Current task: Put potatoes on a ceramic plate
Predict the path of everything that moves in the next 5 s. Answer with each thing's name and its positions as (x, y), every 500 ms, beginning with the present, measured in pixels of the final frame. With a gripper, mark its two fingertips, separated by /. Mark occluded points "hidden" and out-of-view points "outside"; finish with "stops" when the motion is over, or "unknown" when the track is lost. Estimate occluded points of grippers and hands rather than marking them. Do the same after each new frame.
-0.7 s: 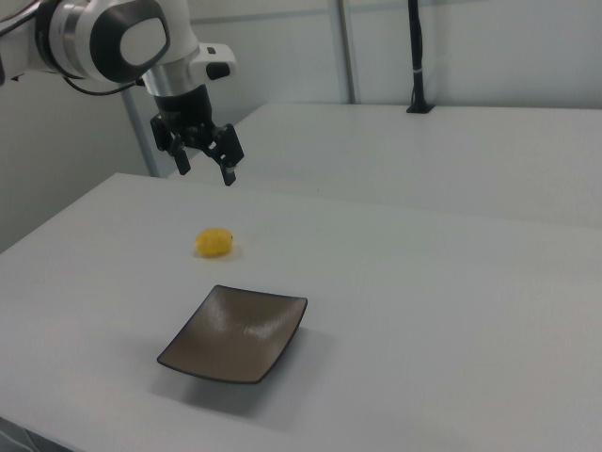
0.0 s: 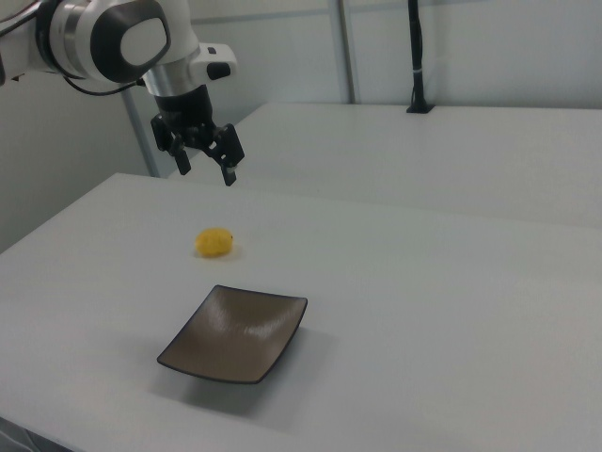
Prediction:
yellow potato: (214, 242) (214, 242) (214, 242) (214, 242) (214, 242) (214, 242) (214, 242) (215, 244) (216, 244) (207, 223) (192, 191)
gripper: (230, 182)/(189, 173) (230, 185)/(193, 172) (216, 173)/(194, 153) (211, 180)/(197, 158) (210, 196)/(205, 172) (208, 221)/(204, 197) (219, 240)/(214, 215) (217, 253)/(212, 230) (221, 255)/(215, 238) (219, 229)/(214, 213) (205, 191)/(197, 176)

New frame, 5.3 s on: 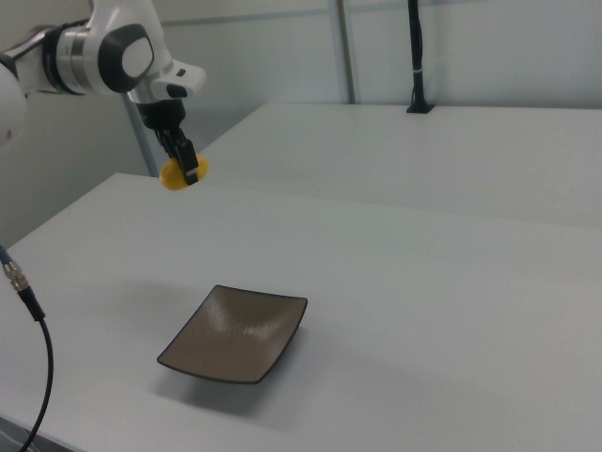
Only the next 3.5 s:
yellow potato: (183, 172) (180, 210) (176, 247) (194, 283) (220, 319) (234, 337) stops
gripper: (193, 183)/(182, 169) (181, 191)/(158, 182) (184, 246)/(156, 239) (225, 299)/(199, 293) (248, 333)/(222, 327) (258, 314)/(221, 305) (248, 221)/(211, 214) (208, 179)/(170, 169)

